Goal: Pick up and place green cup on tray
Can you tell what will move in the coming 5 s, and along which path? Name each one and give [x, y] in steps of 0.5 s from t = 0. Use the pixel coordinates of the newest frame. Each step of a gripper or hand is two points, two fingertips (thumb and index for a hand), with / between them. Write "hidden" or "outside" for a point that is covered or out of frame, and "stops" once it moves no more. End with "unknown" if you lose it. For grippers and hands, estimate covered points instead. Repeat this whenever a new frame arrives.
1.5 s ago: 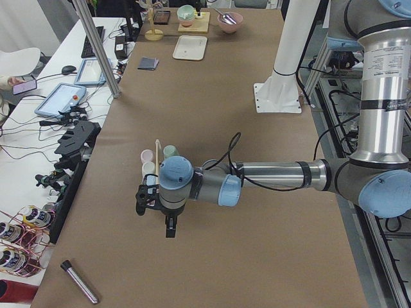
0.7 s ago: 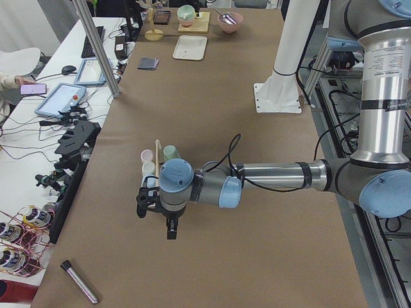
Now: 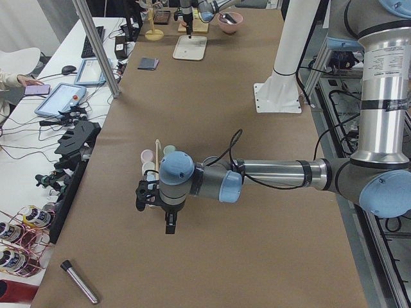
cream tray: [190, 47] [190, 47] [190, 47] [190, 47] [190, 47] [191, 47] [192, 47] [194, 47] [194, 51] [194, 55] [197, 65]
robot's left gripper: [170, 228]/[172, 204] [170, 211]/[171, 187] [179, 173]/[181, 153] [186, 138]/[192, 122] [195, 120]/[206, 108] [197, 117]/[213, 115] [194, 120]/[211, 126] [190, 123]/[203, 136] [184, 131]/[195, 146] [183, 139]/[191, 153] [182, 146]/[190, 159]
robot's right gripper: [191, 39]/[192, 33] [195, 38]/[197, 33] [197, 38]/[198, 35] [197, 38]/[198, 35] [198, 38]/[198, 36] [198, 38]/[198, 37] [198, 36]/[198, 36] [201, 32]/[201, 32] [202, 31]/[202, 31] [202, 39]/[202, 39] [203, 55]/[203, 55]

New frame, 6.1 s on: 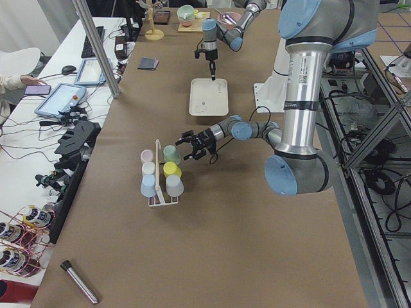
green cup: [171, 154] [171, 154] [171, 154] [171, 154] [170, 152] [170, 148] [172, 138] [174, 128] [177, 118] [184, 106] [190, 95]
cream tray: [209, 97] [208, 102] [205, 104] stops
smartphone: [37, 90] [37, 90] [37, 90] [35, 86] [35, 83] [33, 81] [26, 78] [19, 75] [14, 73] [12, 72] [11, 71]
person's hand: [32, 83]/[47, 84] [32, 83]/[47, 84] [32, 83]/[46, 84] [28, 83]/[41, 80] [28, 82]/[38, 78] [26, 80]/[35, 76] [21, 79]/[27, 75] [15, 77]/[20, 73] [11, 76]/[15, 72] [9, 74]/[14, 73] [8, 73]/[13, 74]
robot's left gripper: [175, 146]/[182, 159] [170, 147]/[178, 161] [166, 149]/[175, 163] [163, 150]/[171, 163] [162, 152]/[168, 162] [162, 148]/[168, 158] [164, 134]/[170, 145] [163, 120]/[168, 133] [168, 114]/[175, 124] [176, 105]/[185, 107] [183, 96]/[193, 94]
robot's right gripper: [214, 81]/[214, 81] [213, 85]/[213, 85] [209, 83]/[210, 82] [205, 76]/[206, 72] [200, 61]/[200, 58] [199, 47]/[198, 44] [206, 34]/[205, 30] [210, 27]/[210, 22] [212, 23]/[213, 17] [213, 17]/[215, 12] [213, 15]/[216, 11]

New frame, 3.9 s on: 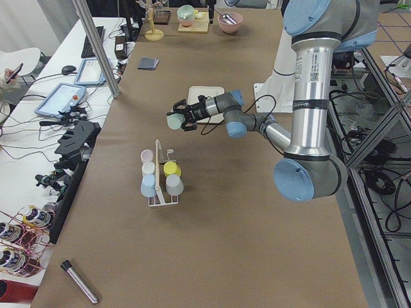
green cup: [175, 121] [182, 109] [189, 97] [195, 94] [200, 92] [203, 92] [202, 93] [202, 94] [203, 96] [205, 97] [206, 99]
robot's left gripper: [166, 115]/[172, 127] [174, 109]/[183, 112] [182, 96]/[191, 95] [190, 91]/[199, 88] [199, 91]/[208, 87] [198, 90]/[207, 86] [198, 91]/[207, 88] [196, 93]/[206, 89] [195, 96]/[207, 91] [198, 99]/[211, 94] [201, 98]/[215, 93]
robot's right gripper: [212, 24]/[213, 19] [213, 18]/[215, 13] [213, 15]/[216, 11] stops

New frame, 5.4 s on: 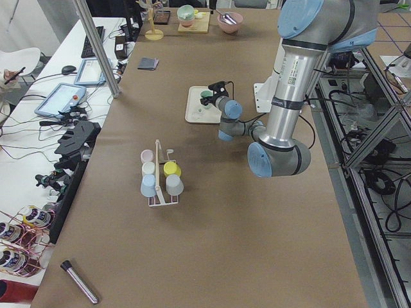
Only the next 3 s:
smartphone: [15, 75] [18, 78] [22, 80] [28, 83] [35, 85] stops
person's hand: [10, 74]/[17, 76] [12, 76]/[19, 76] [16, 79]/[23, 77] [21, 81]/[29, 79] [26, 84]/[34, 81] stops
robot's left gripper: [204, 91]/[218, 86] [183, 86]/[196, 81] [144, 97]/[157, 92] [113, 148]/[124, 136] [131, 206]/[134, 184] [162, 234]/[159, 210] [170, 229]/[167, 206]

